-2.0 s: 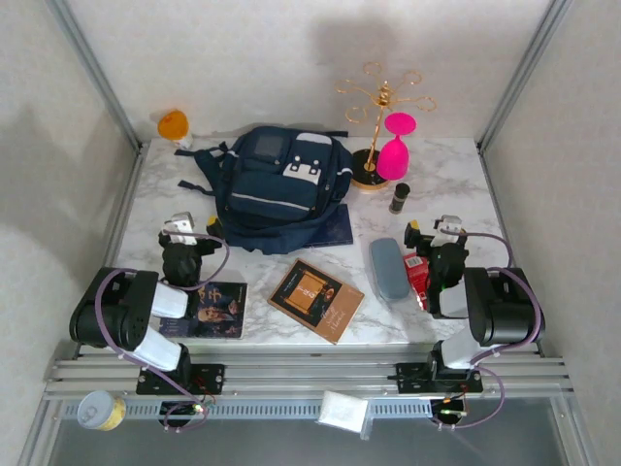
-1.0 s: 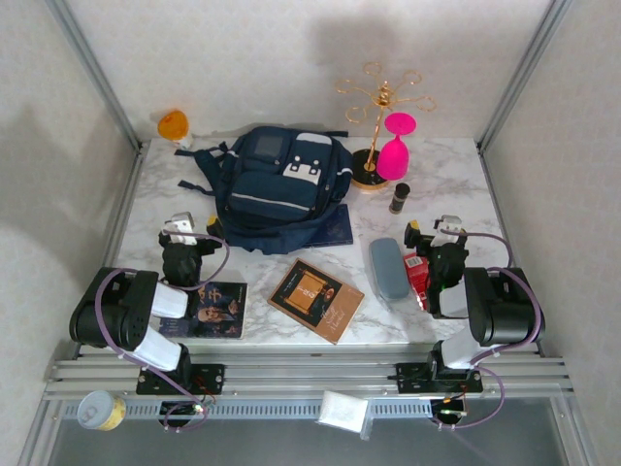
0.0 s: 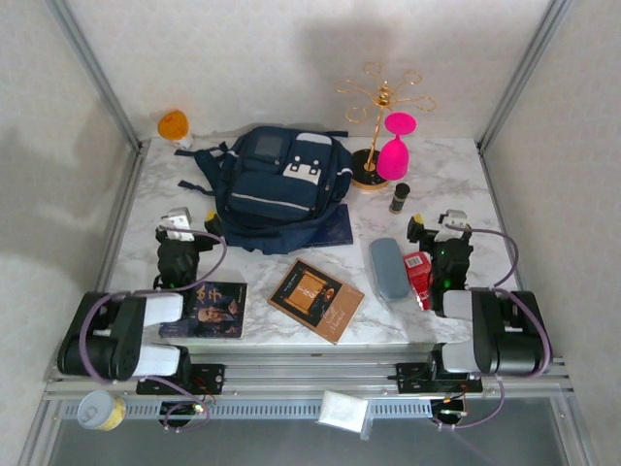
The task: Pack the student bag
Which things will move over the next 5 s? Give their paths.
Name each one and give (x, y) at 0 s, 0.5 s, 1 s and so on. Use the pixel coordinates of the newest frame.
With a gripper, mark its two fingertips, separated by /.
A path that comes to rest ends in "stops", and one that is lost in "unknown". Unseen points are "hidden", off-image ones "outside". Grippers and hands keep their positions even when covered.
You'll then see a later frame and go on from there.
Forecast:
navy blue backpack: (278, 187) (278, 187) (278, 187) (278, 187) (278, 187) (271, 193) (256, 209) (251, 212) (251, 211) (255, 206) (262, 199)
robot's left gripper: (175, 218)/(209, 213) (169, 206)/(196, 192) (203, 221)/(224, 202) (227, 247)/(249, 226) (241, 240)/(249, 229) (234, 222)/(236, 220) (200, 254)/(204, 251) (202, 249)/(218, 238) (256, 275)/(272, 268) (250, 272)/(264, 268) (226, 234)/(242, 229)
robot's right gripper: (420, 216)/(453, 221) (428, 203)/(454, 221) (389, 210)/(412, 226) (344, 233)/(368, 245) (341, 233)/(366, 245) (340, 226)/(365, 237) (316, 240)/(343, 248) (321, 222)/(346, 233) (309, 212)/(323, 220) (313, 214)/(313, 214) (315, 214)/(315, 215)

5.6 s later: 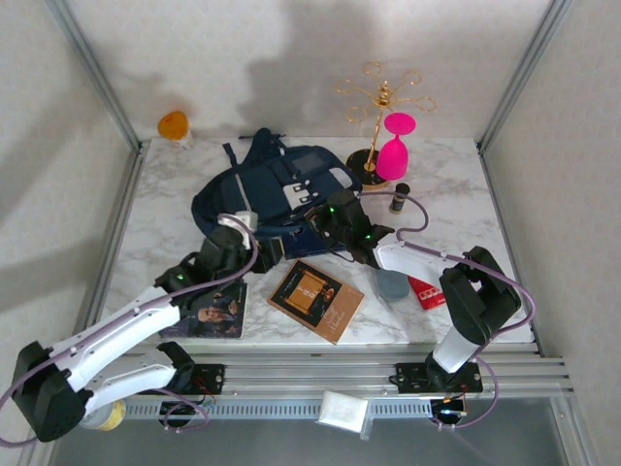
navy blue backpack: (271, 191) (271, 191) (271, 191) (269, 191) (260, 193) (245, 200) (246, 201) (249, 198) (262, 195) stops
robot's left gripper: (261, 242)/(278, 242) (281, 251)/(298, 254) (292, 235)/(299, 235) (287, 238)/(288, 238) (265, 240)/(267, 240) (270, 244)/(271, 244) (274, 243)/(275, 243) (273, 238)/(274, 238) (264, 240)/(265, 240) (275, 243)/(276, 243) (278, 243)/(279, 243)
robot's right gripper: (307, 217)/(308, 218) (307, 217)/(307, 217) (307, 216)/(307, 216) (308, 214)/(308, 215) (305, 199)/(306, 200) (302, 186)/(312, 198) (282, 216)/(296, 233) (286, 211)/(286, 211) (308, 182)/(308, 183) (309, 196)/(328, 214) (284, 219)/(295, 232)

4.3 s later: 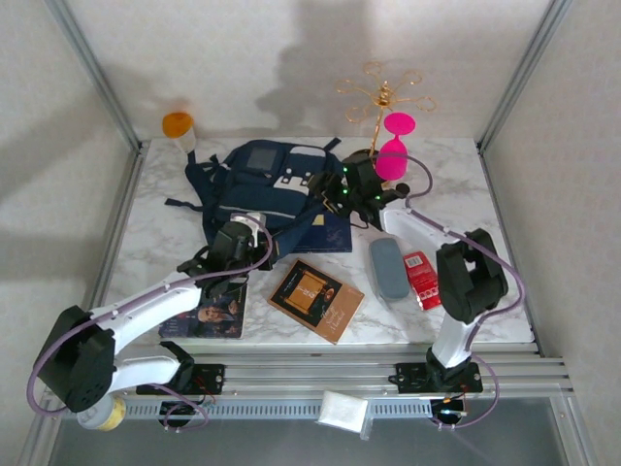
robot's left gripper: (273, 244)/(274, 244) (278, 242)/(279, 242) (271, 243)/(272, 243) (261, 239)/(262, 239) (272, 246)/(272, 246) (279, 246)/(280, 246) (279, 247)/(280, 247) (263, 250)/(264, 249) (271, 248)/(272, 248) (278, 248)/(279, 248) (279, 249)/(280, 249)
robot's right gripper: (311, 187)/(325, 201) (283, 212)/(301, 231) (281, 223)/(281, 223) (300, 198)/(300, 198) (299, 201)/(319, 210) (278, 222)/(299, 237) (297, 231)/(298, 231) (319, 212)/(319, 212) (303, 226)/(330, 232) (290, 227)/(318, 243) (304, 234)/(305, 235)

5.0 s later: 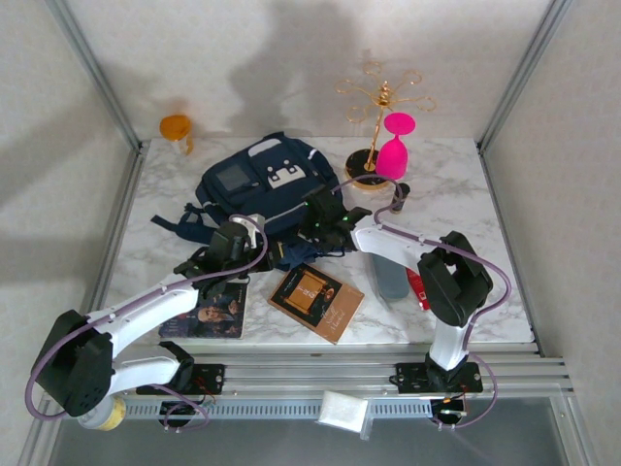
navy blue backpack: (266, 200) (261, 200) (257, 201) stops
robot's left gripper: (279, 249)/(280, 249) (245, 239)/(246, 238) (215, 235)/(216, 235) (205, 220)/(206, 219) (204, 224)/(214, 217) (248, 272)/(263, 263) (279, 320)/(296, 310) (286, 317)/(304, 308) stops
robot's right gripper: (304, 234)/(305, 235) (308, 217)/(308, 217) (310, 217)/(310, 217) (291, 222)/(292, 222) (279, 228)/(299, 235) (313, 263)/(340, 265) (324, 279)/(350, 281) (327, 295)/(351, 296) (332, 290)/(353, 292) stops

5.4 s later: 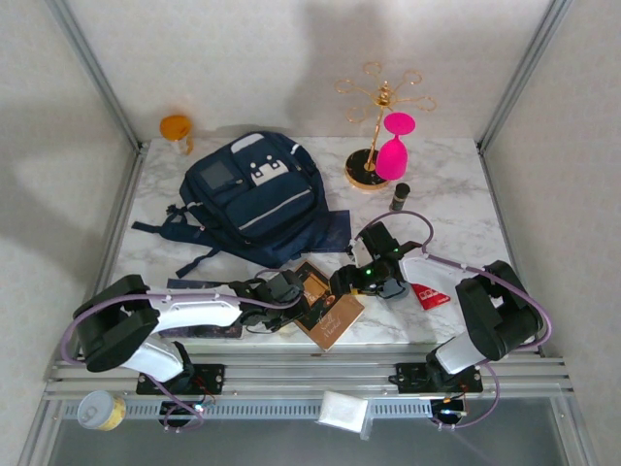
brown and black paperback book: (317, 305) (318, 305) (320, 304) (325, 288) (326, 252) (319, 223) (315, 211) (313, 213) (313, 216) (315, 204) (325, 185)
robot's left gripper: (288, 316)/(305, 307) (289, 316)/(303, 308) (290, 315)/(304, 308) (307, 297)/(321, 288) (286, 246)/(299, 230) (291, 227)/(300, 208) (290, 215)/(293, 206) (290, 207)/(291, 204) (283, 206)/(284, 204) (290, 193)/(291, 190) (297, 172)/(296, 169)
robot's right gripper: (332, 291)/(350, 292) (336, 293)/(345, 293) (339, 291)/(340, 291) (342, 277)/(342, 277) (341, 240)/(341, 240) (329, 207)/(330, 207) (335, 211)/(335, 211) (335, 218)/(337, 220) (332, 219)/(344, 232) (331, 216)/(340, 231) (331, 202)/(330, 217)

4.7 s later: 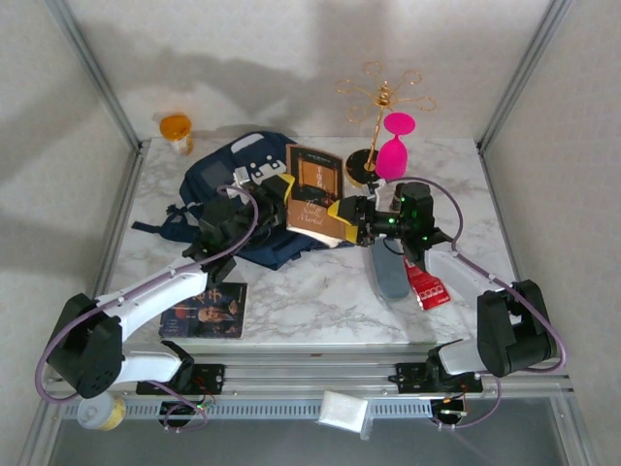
brown and black paperback book: (315, 195) (326, 182) (321, 187) (331, 194) (346, 205) (362, 215) (368, 219) (366, 217) (330, 224) (283, 214) (254, 205)
robot's left gripper: (292, 181)/(292, 178) (297, 171)/(296, 168) (289, 179)/(289, 176) (274, 191)/(287, 184) (283, 220)/(301, 225) (288, 215)/(297, 219) (289, 219)/(298, 223) (295, 220)/(296, 220) (280, 185)/(280, 185) (272, 176)/(272, 177) (264, 170)/(264, 170)
robot's right gripper: (329, 213)/(335, 229) (334, 199)/(330, 210) (334, 208)/(333, 211) (347, 214)/(349, 217) (369, 230)/(371, 232) (372, 232)/(374, 234) (372, 233)/(374, 236) (372, 233)/(374, 235) (338, 237)/(340, 239) (282, 229)/(284, 231) (264, 217)/(273, 223)

